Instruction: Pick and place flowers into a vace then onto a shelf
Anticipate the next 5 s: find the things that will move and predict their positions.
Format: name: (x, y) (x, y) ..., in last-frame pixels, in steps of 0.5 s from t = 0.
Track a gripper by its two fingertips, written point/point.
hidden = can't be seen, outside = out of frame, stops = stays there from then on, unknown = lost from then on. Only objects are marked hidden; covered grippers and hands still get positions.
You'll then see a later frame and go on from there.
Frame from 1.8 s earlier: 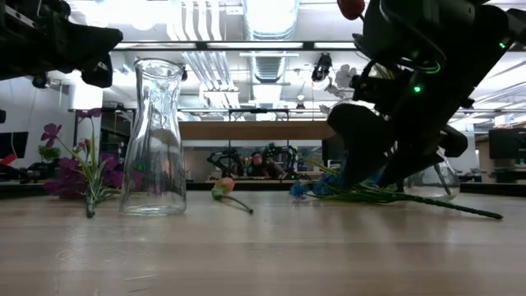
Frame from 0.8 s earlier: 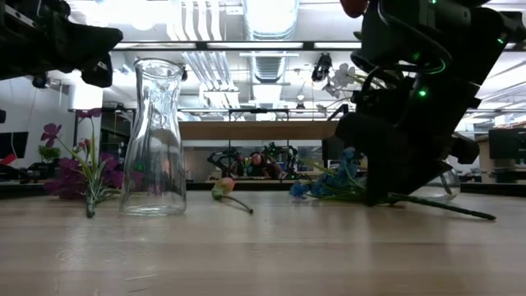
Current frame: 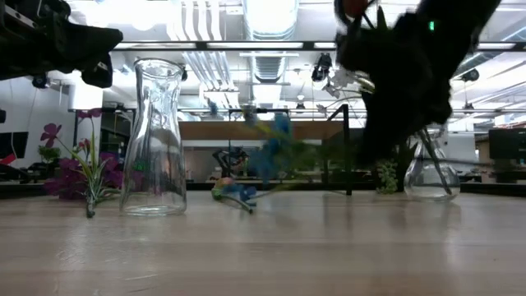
blue flower bunch: (316, 154) (345, 23) (503, 8) (464, 8) (426, 8) (404, 16) (389, 40) (382, 54) (376, 66) (374, 72) (371, 78)
red tulip: (393, 78) (393, 78) (393, 78) (393, 78) (393, 78) (393, 78) (388, 82) (382, 88) (376, 94) (376, 98) (375, 103)
white flower bunch: (386, 97) (386, 97) (386, 97) (386, 97) (386, 97) (386, 97) (386, 97) (388, 97) (390, 98) (398, 96) (407, 93)
robot's right gripper: (365, 166)/(365, 166) (373, 46)/(373, 46) outside outside outside (397, 40)/(396, 41) (389, 63)/(389, 63) (386, 94)/(386, 94) (386, 95)/(386, 95) (386, 101)/(386, 101) (386, 100)/(387, 101)

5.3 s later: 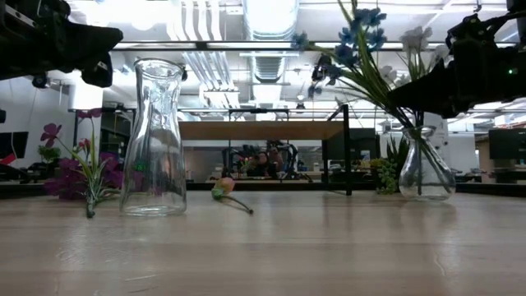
blue flower bunch: (370, 82) (356, 89) (319, 134) (308, 148) stops
small round glass vase: (426, 166) (422, 165) (405, 170) (403, 171) (406, 171) stops
red tulip: (375, 105) (367, 111) (333, 136) (325, 143) stops
white flower bunch: (413, 92) (392, 99) (362, 117) (356, 123) stops
robot's right gripper: (386, 97)/(387, 102) (384, 84)/(385, 91) (389, 88)/(388, 97) (380, 59)/(379, 72) (367, 73)/(377, 85) (370, 108)/(390, 110) (371, 138)/(391, 134) (373, 150)/(393, 146) (372, 169)/(392, 161) (371, 171)/(389, 163) (376, 168)/(384, 165)

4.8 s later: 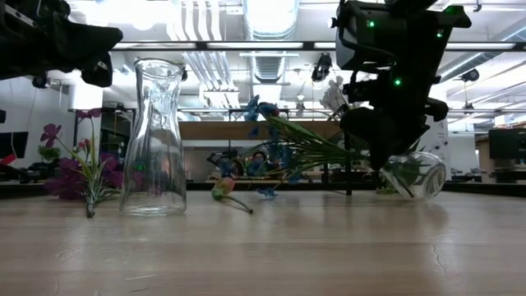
blue flower bunch: (307, 150) (307, 150) (305, 136) (302, 131) (302, 106) (302, 82) (284, 21) (295, 9) (314, 13) (313, 30) (304, 53)
small round glass vase: (408, 172) (410, 172) (408, 149) (411, 143) (406, 135) (400, 127) (377, 72) (364, 63) (365, 81) (369, 112) (362, 145)
red tulip: (327, 142) (328, 142) (325, 130) (325, 125) (323, 104) (321, 84) (300, 23) (300, 10) (313, 16) (308, 39) (295, 72)
white flower bunch: (358, 124) (358, 125) (353, 113) (347, 104) (336, 93) (325, 82) (298, 29) (284, 18) (289, 26) (298, 50) (298, 82)
robot's right gripper: (375, 169)/(386, 165) (376, 166)/(384, 163) (373, 133)/(380, 132) (375, 128)/(382, 127) (374, 127)/(381, 126) (369, 104)/(376, 105) (349, 48)/(354, 52) (342, 29)/(345, 35) (360, 64)/(360, 70) (353, 86)/(353, 91) (347, 117)/(348, 120)

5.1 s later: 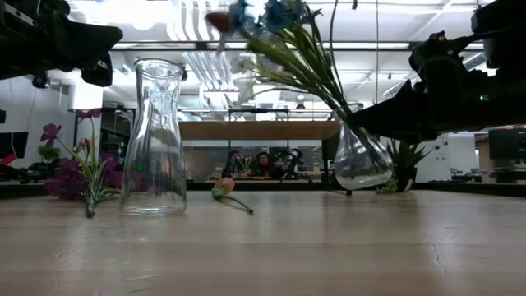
blue flower bunch: (302, 58) (299, 72) (316, 70) (333, 67) (347, 65) stops
small round glass vase: (361, 151) (362, 164) (362, 166) (363, 168) stops
red tulip: (292, 78) (291, 89) (306, 84) (321, 79) stops
white flower bunch: (298, 89) (294, 103) (305, 95) (316, 87) stops
robot's right gripper: (347, 121)/(348, 125) (348, 144)/(348, 146) (350, 145)/(351, 147) (353, 148)/(353, 151) (363, 136)/(363, 142) (404, 78)/(393, 96) (422, 56)/(408, 72) (415, 53)/(407, 63) (414, 51)/(407, 59) (415, 34)/(409, 40) (427, 50)/(420, 57)

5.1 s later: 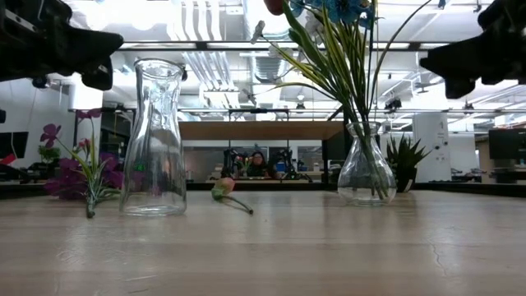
purple flower bunch: (89, 169) (89, 169) (89, 169) (89, 169) (89, 169) (89, 169) (89, 169) (89, 169) (87, 181) (84, 179) (82, 179)
robot's left gripper: (119, 45)/(119, 45) (126, 58)/(118, 53) (131, 54)/(117, 38) (137, 70)/(135, 49) (123, 66)/(132, 48) (112, 91)/(132, 84) (113, 121)/(136, 119) (94, 133)/(120, 134) (95, 179)/(125, 175) (94, 163)/(123, 160) (79, 169)/(110, 167)
robot's right gripper: (427, 57)/(420, 63) (426, 51)/(420, 55) (426, 52)/(421, 57) (426, 54)/(421, 57) (426, 53)/(421, 56) (427, 30)/(423, 34) (428, 26)/(424, 29) (427, 31)/(423, 34) stops

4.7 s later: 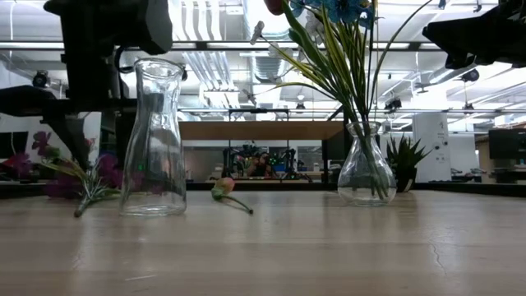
purple flower bunch: (82, 177) (82, 180) (81, 182) (104, 183) (113, 155) (139, 86) (157, 53) (175, 21) (176, 8) (168, 11) (167, 22)
robot's left gripper: (93, 162)/(122, 160) (78, 180)/(109, 179) (68, 202)/(98, 203) (86, 200)/(88, 200) (105, 161)/(105, 160) (146, 76)/(147, 75) (163, 15)/(163, 15) outside outside outside outside
robot's right gripper: (426, 29)/(423, 31) (426, 30)/(423, 33) (426, 30)/(423, 32) (426, 30)/(423, 33) (426, 30)/(423, 32) (428, 20)/(425, 22) outside outside stops

